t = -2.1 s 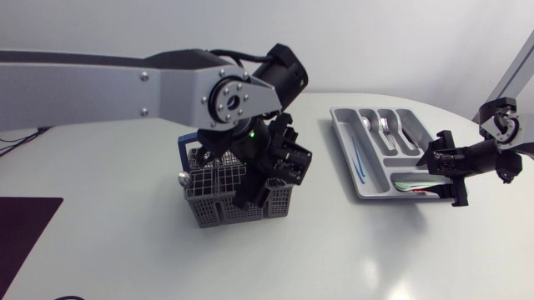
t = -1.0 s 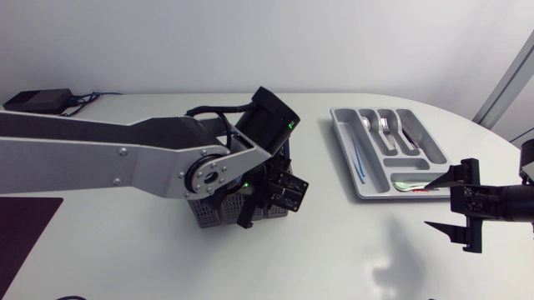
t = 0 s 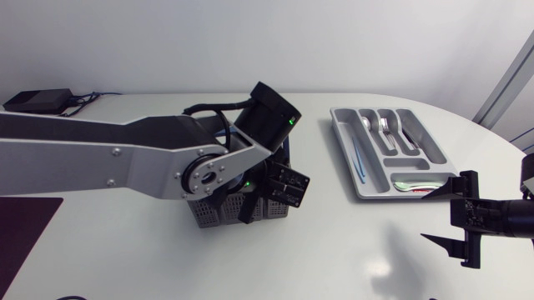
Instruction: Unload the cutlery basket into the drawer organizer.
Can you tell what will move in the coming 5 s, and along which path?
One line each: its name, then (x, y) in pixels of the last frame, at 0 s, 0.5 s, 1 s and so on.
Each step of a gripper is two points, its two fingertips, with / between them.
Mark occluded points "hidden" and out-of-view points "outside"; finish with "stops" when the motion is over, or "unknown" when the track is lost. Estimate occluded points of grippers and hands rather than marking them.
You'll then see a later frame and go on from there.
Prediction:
small metal spoon: hidden (262, 183) hidden hidden hidden hidden hidden hidden (401, 167) (413, 168) (423, 170)
robot's left gripper: (280, 180)/(280, 181) (279, 162)/(279, 162) (274, 144)/(274, 144) (296, 118)/(296, 119) (327, 133)/(327, 134) (350, 136)/(351, 136) (352, 140)/(353, 141) (352, 145)/(354, 147) (323, 107)/(354, 131) (245, 35)/(278, 71) (198, 107)/(201, 154)
robot's right gripper: (420, 238)/(420, 200) (421, 233)/(423, 195) (417, 209)/(431, 170) (396, 184)/(424, 147) (360, 173)/(386, 146) (359, 158)/(373, 144) (363, 152)/(368, 148) (365, 157)/(365, 157) (381, 162)/(381, 162) (413, 175)/(413, 174) (417, 172)/(417, 172)

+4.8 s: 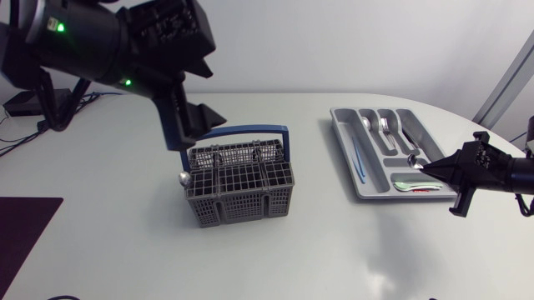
grey cutlery basket with blue handle: (237, 180) (237, 180) (237, 180) (237, 180) (237, 180) (237, 180) (237, 180) (236, 179) (231, 176) (226, 175) (224, 175)
small metal spoon: (424, 169) (421, 171) (416, 183) stops
small metal spoon: (192, 191) (192, 191) (192, 191) (192, 191) (192, 191) (192, 191) (192, 191) (191, 189) (186, 180) (176, 170) (171, 156)
robot's left gripper: (212, 83)/(224, 132) (187, 135)/(178, 179) (177, 151)/(164, 189) (170, 161)/(159, 198) (170, 158)/(187, 184) (172, 176)/(194, 182) (184, 187)/(195, 189) (191, 189)/(192, 189) (187, 178)/(188, 178) (169, 165)/(169, 165) (148, 157)/(148, 157)
robot's right gripper: (418, 172)/(419, 172) (415, 175)/(415, 174) (413, 187)/(413, 186) (421, 190)/(420, 167) (414, 201)/(417, 170) (410, 211)/(417, 175) (410, 216)/(417, 179) (408, 220)/(415, 183) (408, 222)/(415, 185) stops

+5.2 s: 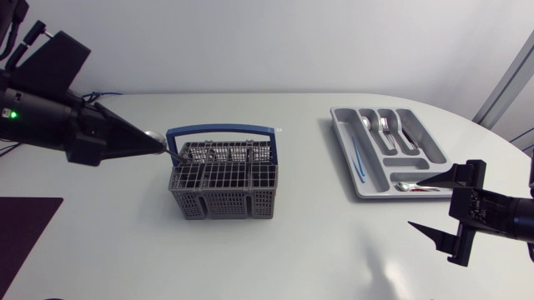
small metal spoon: (169, 151) (242, 161) (280, 209) (308, 220) (323, 225) (328, 231) (334, 239) (337, 241) (337, 240) (340, 217) (341, 192)
robot's left gripper: (162, 156)/(162, 157) (229, 179)/(229, 179) (265, 228)/(265, 229) (293, 235)/(292, 236) (306, 241)/(306, 241) (309, 245)/(308, 246) (313, 253)/(312, 253) (316, 256)/(315, 257) (333, 196)/(306, 246) (332, 170)/(323, 214) (333, 167)/(337, 194)
robot's right gripper: (406, 226)/(415, 186) (401, 212)/(408, 166) (368, 218)/(359, 173) (359, 215)/(332, 183) (344, 232)/(316, 205) (341, 255)/(318, 235) (339, 257)/(330, 249) (339, 258)/(338, 258) (341, 259)/(341, 258) (334, 231)/(334, 231) (334, 205)/(334, 205)

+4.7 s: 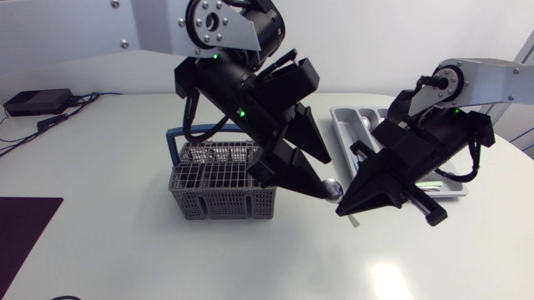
small metal spoon: (341, 203) (340, 185) (355, 181) (377, 182) (398, 182) (420, 183) (417, 183) stops
robot's left gripper: (328, 169)/(324, 208) (332, 165)/(337, 188) (321, 138)/(328, 157) (303, 131)/(311, 150) (285, 134)/(293, 153) (266, 123)/(274, 141) (261, 125)/(269, 144) (246, 119)/(255, 141) (234, 119)/(243, 144) (223, 116)/(233, 141) (176, 95)/(196, 121)
robot's right gripper: (337, 217)/(337, 217) (334, 196)/(334, 196) (353, 188)/(353, 188) (379, 188)/(379, 188) (417, 180)/(417, 180) (422, 185)/(422, 185) (419, 183)/(419, 183) (427, 190)/(435, 164) (419, 188)/(428, 158) (423, 185)/(433, 154) (422, 126)/(456, 100)

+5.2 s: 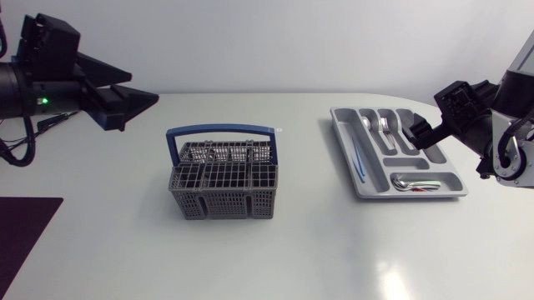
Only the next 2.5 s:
robot's left gripper: (135, 84)/(162, 107) (67, 106)/(105, 119) (33, 125)/(78, 137) (39, 145)/(85, 154) (53, 166)/(100, 173) (66, 183)/(113, 186)
robot's right gripper: (413, 117)/(451, 95) (440, 92)/(493, 76) (471, 113)/outside (486, 147)/outside (460, 167)/(523, 164) (430, 179)/(481, 179)

